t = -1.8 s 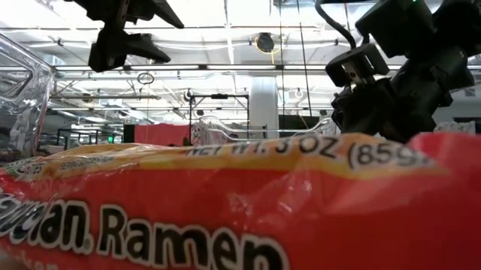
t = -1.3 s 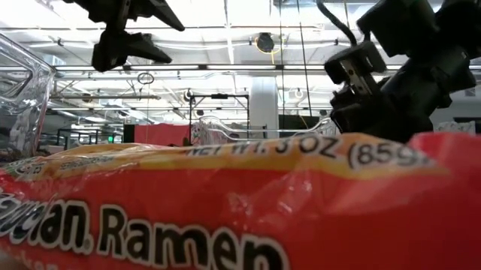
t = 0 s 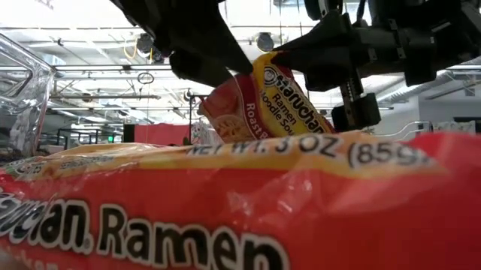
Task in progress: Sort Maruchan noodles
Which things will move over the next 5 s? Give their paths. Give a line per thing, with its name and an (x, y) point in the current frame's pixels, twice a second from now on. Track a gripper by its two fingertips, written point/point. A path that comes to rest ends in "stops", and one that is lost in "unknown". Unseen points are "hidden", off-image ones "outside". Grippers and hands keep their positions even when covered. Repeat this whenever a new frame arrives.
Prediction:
dark red and yellow roast beef ramen packet: (267, 116) (265, 119) (265, 120) (265, 118) (236, 67) (195, 6) hidden hidden hidden hidden hidden
robot's left gripper: (243, 90)/(253, 70) (251, 113)/(259, 104) (261, 120)/(268, 113) (263, 116)/(269, 109) (256, 59)/(260, 41) (190, 3)/outside outside outside outside outside outside
robot's right gripper: (275, 58)/(275, 58) (269, 63)/(269, 63) (269, 65)/(269, 65) (266, 57)/(268, 67) (269, 9)/(269, 27) outside/(275, 15) outside/(287, 3) outside/(295, 2) outside outside outside

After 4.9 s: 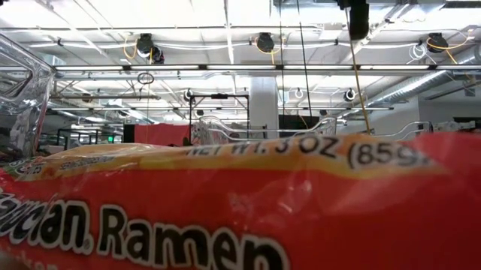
robot's left gripper: outside outside outside (108, 30)/outside (125, 55)/(134, 17) (132, 64)/(130, 29) (119, 77)/(112, 44) (84, 78)/(66, 42) (93, 81)/(77, 49) (99, 84)/(87, 53) (107, 87)/(94, 59)
robot's right gripper: outside outside (278, 7)/(281, 24) (277, 14)/(282, 34) (281, 50)/(288, 67) (268, 48)/(274, 63) (246, 59)/(257, 75) (225, 97)/(249, 123) (236, 145)/(266, 169) (233, 174)/(262, 194) (248, 187)/(254, 191)

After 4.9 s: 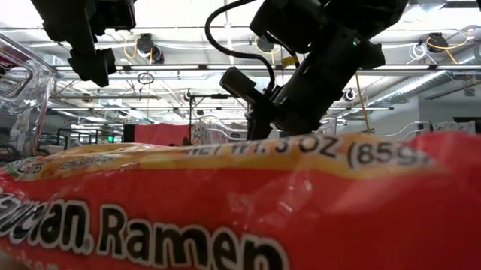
blue and yellow soy sauce ramen packet: hidden (195, 167) (198, 140) (200, 131) (203, 128) (205, 125) (207, 123) (207, 122) (208, 115) (216, 86) (230, 51)
robot's left gripper: (105, 86)/(92, 58) (129, 87)/(126, 66) (146, 71)/(130, 60) (180, 82)/(160, 82) (209, 99)/(197, 100) (211, 110)/(200, 109) (211, 138)/(202, 138) (217, 126)/(213, 125) (218, 125)/(214, 124) (222, 94)/(219, 87) (242, 43)/(240, 27)
robot's right gripper: (245, 184)/(257, 192) (233, 163)/(233, 163) (214, 103)/(214, 103) (209, 81)/(209, 81) (208, 79)/(208, 79) (208, 78)/(208, 78) (208, 76)/(208, 76) (208, 78)/(209, 79) (217, 57)/(224, 70) (273, 19)/(281, 39) (284, 14)/(288, 49)

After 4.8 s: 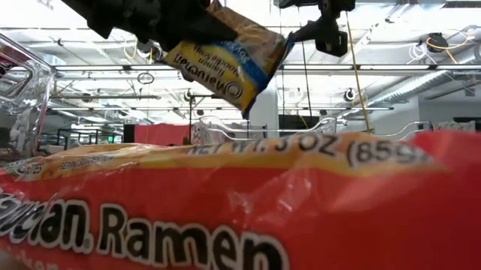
blue and yellow soy sauce ramen packet: (228, 55) (233, 46) (239, 37) (244, 29) (244, 29) (246, 32) (239, 33) (251, 40) (268, 62) (281, 93) (282, 114)
robot's left gripper: (237, 54)/(235, 39) (243, 46)/(242, 30) (246, 41)/(247, 24) (251, 23)/(251, 2) (251, 26)/(251, 4) (228, 20)/outside (185, 37)/(189, 12) (156, 60)/(160, 41) (159, 74)/(168, 58) (186, 71)/(198, 53) (194, 86)/(208, 68)
robot's right gripper: (283, 8)/(290, 40) (274, 31)/(276, 62) (276, 20)/(275, 57) (263, 12)/(263, 37) (263, 16)/(263, 33) (269, 21)/(270, 37) (253, 21)/(257, 36) (258, 29)/(261, 41) (281, 52)/(282, 62) (291, 89)/(292, 98) (292, 112)/(292, 120)

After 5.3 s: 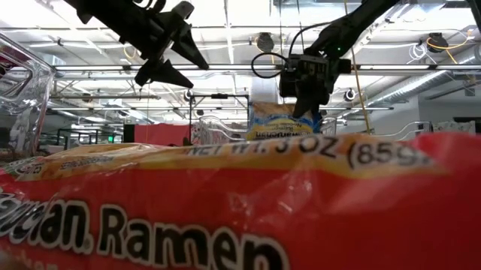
blue and yellow soy sauce ramen packet: (283, 126) (280, 134) (280, 145) stops
robot's left gripper: (194, 86)/(209, 68) (197, 85)/(209, 66) (197, 68)/(202, 37) (169, 44)/outside (141, 35)/outside (151, 35)/outside (157, 38)/outside (165, 45)/(167, 1) (160, 42)/outside (143, 40)/outside (143, 45)/outside
robot's right gripper: (295, 117)/(295, 127) (294, 105)/(296, 118) (281, 59)/(290, 76) (264, 12)/(277, 38) outside/(292, 8) outside outside outside/(351, 68) (359, 46)/(342, 114) (367, 74)/(334, 130) (413, 130)/(365, 166)

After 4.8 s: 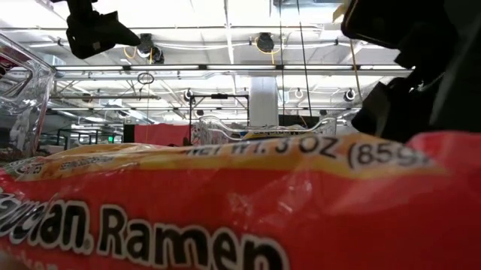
orange chicken ramen packet: (240, 210) (256, 208) (267, 206) (262, 207) (249, 205) (250, 166) (239, 142) (257, 135) (265, 135) (270, 137) (270, 139)
robot's left gripper: (140, 43)/outside (149, 49)/(150, 2) (152, 51)/(154, 6) (150, 65)/(152, 23) (150, 66)/(152, 25) (152, 69)/(156, 29) (174, 61)/(181, 22) (193, 59)/(194, 20) (224, 73)/(214, 24) (228, 129)/(225, 92) (261, 129)/(253, 85)
robot's right gripper: (427, 123)/(376, 165) (402, 167)/(362, 189) (438, 158)/(381, 188) (404, 222)/(350, 240) (398, 238)/(381, 243) (327, 148)/(327, 148) (291, 77)/(291, 77) (305, 62)/(305, 62) (306, 76)/(306, 76) (305, 80)/(305, 80) (313, 96)/(313, 96)

